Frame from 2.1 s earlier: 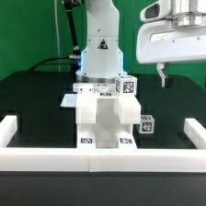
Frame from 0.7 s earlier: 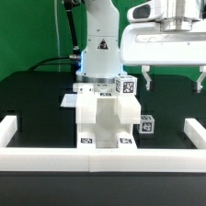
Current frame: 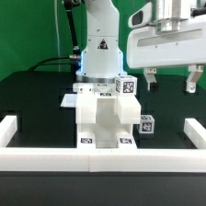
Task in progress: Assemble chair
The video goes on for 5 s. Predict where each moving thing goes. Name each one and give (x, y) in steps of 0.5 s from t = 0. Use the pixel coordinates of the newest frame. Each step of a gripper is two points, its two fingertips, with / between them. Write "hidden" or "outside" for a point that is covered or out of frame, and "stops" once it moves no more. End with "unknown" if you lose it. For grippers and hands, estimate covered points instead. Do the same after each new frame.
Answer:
gripper: (157, 91)/(186, 91) (156, 95)/(176, 96) (154, 98)/(167, 99) (146, 101)/(159, 105) (144, 103)/(157, 106) (143, 107)/(156, 112) (141, 111)/(154, 117) (140, 115)/(152, 122) (140, 119)/(153, 127) (140, 122)/(151, 129) (143, 124)/(148, 127)

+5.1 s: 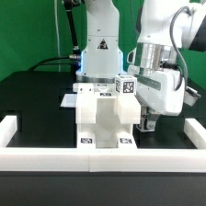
white cube nut with tags: (146, 123) (159, 112) (175, 90) (168, 78) (163, 70) (141, 55) (135, 58) (111, 51) (101, 55) (87, 61) (83, 67)
gripper: (144, 123)/(149, 127) (155, 115)/(161, 118) (173, 93)/(180, 94) (160, 73)/(171, 73) (159, 72)/(170, 72) (137, 58)/(150, 58) (128, 60)/(143, 60) (106, 54)/(122, 54) (91, 58)/(106, 58) (80, 61)/(96, 62) (75, 69)/(91, 71)

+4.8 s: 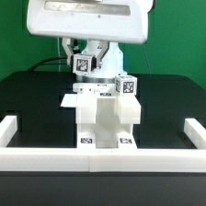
white cube nut with tags: (83, 64) (84, 70) (86, 71) (83, 62) (76, 58) (78, 65) (80, 71) (80, 73) (82, 75) (83, 77) (82, 77)
gripper: (76, 65)/(92, 67) (76, 74)/(92, 76) (76, 75)/(92, 77) (75, 59)/(91, 59) (70, 61)/(85, 60) (71, 70)/(87, 70) (72, 72)/(88, 72) (74, 78)/(89, 78) (74, 79)/(90, 80) stops

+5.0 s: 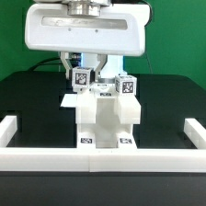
white cube nut with tags: (82, 77) (85, 78) (86, 78) (85, 78) (84, 80) (84, 82) (83, 83) stops
gripper: (74, 79)/(90, 81) (77, 80)/(93, 81) (79, 80)/(94, 81) (77, 79)/(92, 81) (77, 82)/(92, 83) (76, 84)/(91, 86) (75, 85)/(91, 87) (75, 85)/(90, 86) (66, 84)/(99, 88) (64, 84)/(100, 88) (67, 77)/(103, 79)

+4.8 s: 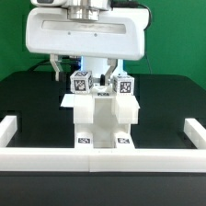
gripper: (64, 81)/(100, 84) (63, 74)/(98, 76) (64, 78)/(99, 81) (73, 79)/(90, 81) (74, 79)/(89, 81) (76, 79)/(88, 81) (79, 79)/(86, 81) (82, 79)/(83, 81) (83, 79)/(83, 82) (74, 78)/(90, 84) (68, 79)/(96, 84)

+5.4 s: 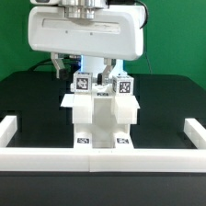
gripper: (65, 79)/(98, 83) (62, 80)/(98, 83) (72, 80)/(87, 82) (73, 80)/(87, 82) (75, 80)/(86, 83) (78, 80)/(84, 83) (78, 80)/(85, 85) (71, 79)/(92, 86) (63, 80)/(95, 85) (60, 80)/(97, 84) (61, 81)/(93, 83)

